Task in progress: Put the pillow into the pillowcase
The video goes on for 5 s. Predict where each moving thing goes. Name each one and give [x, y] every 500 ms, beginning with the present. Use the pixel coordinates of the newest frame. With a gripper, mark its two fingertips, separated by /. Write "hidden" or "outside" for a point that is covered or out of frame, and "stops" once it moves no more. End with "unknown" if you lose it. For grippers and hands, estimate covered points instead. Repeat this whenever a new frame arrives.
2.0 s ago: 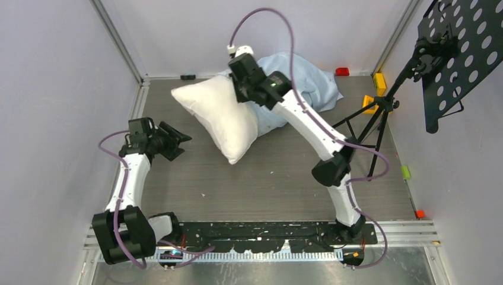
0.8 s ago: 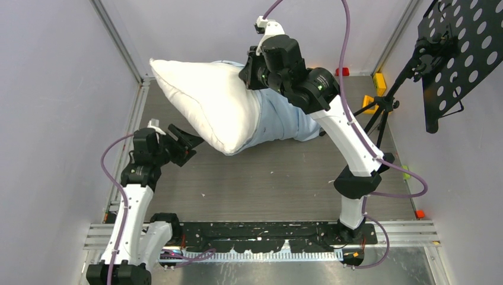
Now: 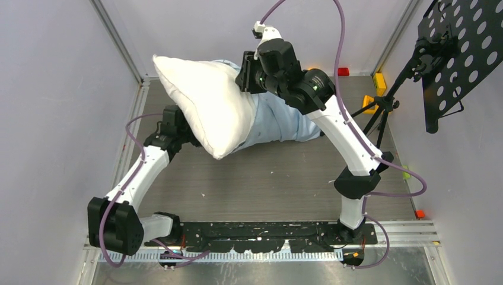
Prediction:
white pillow: [228, 104] [229, 106] [233, 90] [239, 58] [241, 47] [243, 48] [248, 53] [247, 56] [242, 59] [240, 61] [241, 64]
light blue pillowcase: [271, 109] [271, 109] [263, 104] [246, 100] [233, 109] [235, 92] [249, 98] [250, 102] stops
robot's left gripper: [217, 133]/[218, 133] [217, 126]/[217, 125] [216, 121]/[217, 121] [199, 38]/[200, 37] outside [205, 5]/[206, 5] [230, 29]/[230, 28] [201, 29]/[204, 21] [199, 70]/[210, 60] [221, 76]/[221, 76] [235, 44]/[235, 44]
robot's right gripper: [238, 80]/[246, 79] [252, 86]/[269, 85] [261, 85]/[261, 85] [277, 37]/[277, 37] [287, 25]/[287, 25] [286, 4]/[286, 4] outside [273, 13]/[273, 13] [265, 20]/[265, 20] [260, 25]/[260, 25] [260, 23]/[260, 23]

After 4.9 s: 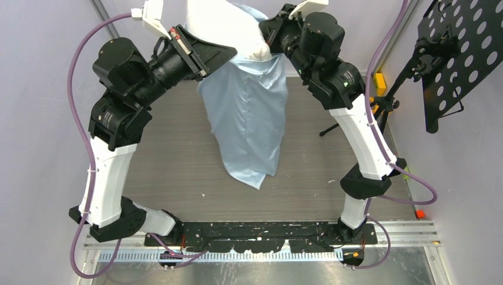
white pillow: [240, 63] [250, 71] [263, 67] [232, 120] hidden hidden [248, 124] hidden hidden hidden [259, 115]
light blue pillowcase: [247, 105] [251, 101] [274, 88] [247, 122] [242, 134] [236, 131] [251, 119] [255, 115] [258, 113] [258, 113] [261, 111]
robot's left gripper: [236, 49]/[236, 49] [246, 8]/[247, 7] [195, 56]/[195, 55] [140, 127]/[160, 108] [168, 130]/[185, 114] [178, 131]/[179, 130] [211, 131]/[211, 131] [175, 141]/[188, 125] [176, 160]/[180, 145] [188, 148]/[190, 135] [204, 138]/[204, 138]
robot's right gripper: [261, 24]/[261, 24] outside outside [173, 104]/[178, 103] [256, 92]/[274, 92] [279, 111]/[285, 111] [288, 89]/[295, 90] [253, 91]/[268, 89] [198, 132]/[211, 120] [202, 129]/[206, 125] [202, 114]/[202, 114]

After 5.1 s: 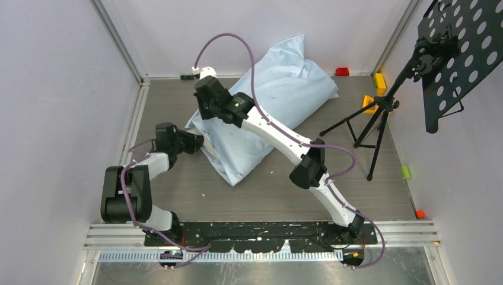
light blue pillowcase: [262, 110] [266, 111] [268, 111] [267, 111] [267, 111] [260, 112] [250, 114] [258, 110] [264, 108] [265, 108] [271, 105]
robot's left gripper: [208, 138]/[208, 138] [215, 135]/[215, 134] [196, 144]/[199, 138] [188, 145]/[193, 136] [193, 125]/[201, 114] [190, 121]/[191, 121] [174, 131]/[174, 130] [191, 134]/[191, 133] [208, 133]/[209, 132] stops
robot's right gripper: [201, 111]/[201, 111] [197, 121]/[199, 120] [205, 114]/[219, 108] [225, 118]/[239, 111] [231, 123]/[244, 116] [236, 130]/[249, 123] [236, 131]/[250, 123] [235, 124]/[244, 120] [222, 106]/[224, 105] [243, 133]/[259, 126] [239, 108]/[239, 108]

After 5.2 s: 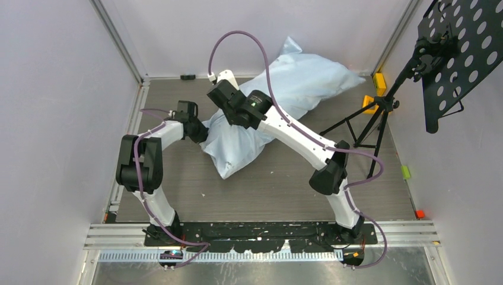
light blue pillowcase: [273, 104] [271, 110] [269, 113] [270, 114] [271, 113] [275, 111] [276, 112] [274, 113] [273, 115] [274, 118] [273, 120]
robot's left gripper: [210, 138]/[210, 137] [184, 112]/[185, 111] [183, 132]/[185, 129] [170, 142]/[180, 127] [170, 153]/[180, 135] [189, 156]/[194, 144] [210, 150]/[215, 142] [222, 153]/[229, 144] [220, 152]/[223, 150] [219, 144]/[219, 144] [209, 152]/[226, 145]
robot's right gripper: [238, 112]/[238, 112] [259, 130]/[259, 130] [217, 139]/[230, 130] [209, 159]/[218, 144] [218, 150]/[220, 144] [224, 127]/[225, 127] [230, 137]/[231, 136] [233, 127]/[234, 126] [234, 133]/[235, 133] [238, 137]/[239, 137] [234, 139]/[235, 138]

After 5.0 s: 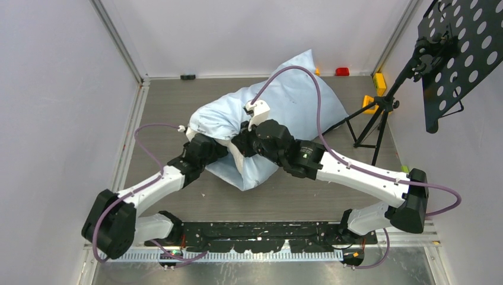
robot's left gripper: [208, 153]/[225, 146] [217, 148]/[217, 148] [217, 152]/[218, 151] [217, 170]/[218, 170] [207, 178]/[208, 178] [209, 176]/[211, 174] [207, 169]/[211, 167] [216, 164]/[223, 161] [214, 167]/[223, 163] [210, 161]/[211, 161] [191, 168]/[191, 167]
robot's right gripper: [233, 139]/[234, 139] [237, 142]/[238, 142] [241, 153]/[242, 153] [239, 158]/[240, 157] [238, 157]/[239, 156] [236, 158]/[237, 158] [235, 158]/[235, 157] [233, 156]/[234, 156] [231, 156]/[232, 156] [233, 156]/[234, 156] [238, 157]/[239, 156]

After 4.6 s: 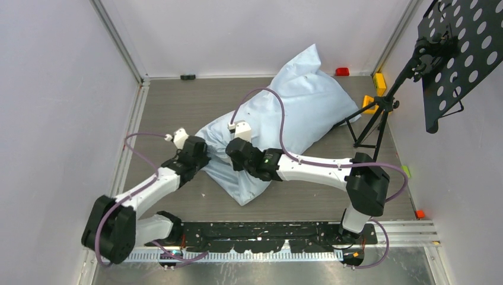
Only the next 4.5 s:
robot's left gripper: [203, 157]/[204, 156] [193, 168]/[193, 168] [193, 167]/[194, 167] [193, 168]/[194, 168] [193, 169]/[193, 168] [191, 169]/[192, 168] [189, 168]/[190, 167] [190, 161]/[190, 160] [180, 150]/[180, 149] [183, 133]/[183, 133]
robot's right gripper: [235, 157]/[236, 157] [233, 158]/[236, 157] [199, 193]/[202, 188] [209, 191]/[214, 185] [216, 169]/[223, 158] [210, 153]/[217, 140] [206, 147]/[208, 144] [222, 139]/[222, 139] [223, 144]/[223, 144] [218, 140]/[218, 140]

